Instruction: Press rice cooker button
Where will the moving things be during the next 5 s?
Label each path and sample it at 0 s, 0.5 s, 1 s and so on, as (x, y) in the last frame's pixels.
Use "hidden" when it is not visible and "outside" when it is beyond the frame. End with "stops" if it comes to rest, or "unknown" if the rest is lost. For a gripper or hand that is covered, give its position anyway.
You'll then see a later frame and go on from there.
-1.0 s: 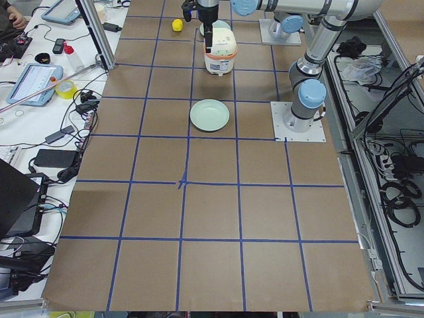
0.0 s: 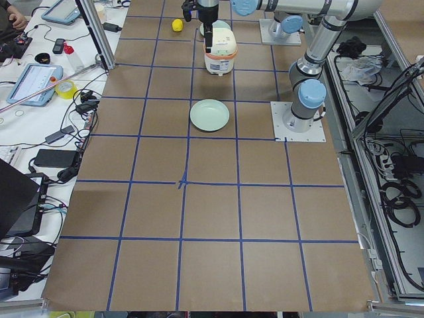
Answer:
white rice cooker lid: (221, 41) (221, 41) (221, 41) (221, 41) (221, 41) (221, 41) (221, 40) (222, 38) (222, 36) (223, 34) (224, 33)

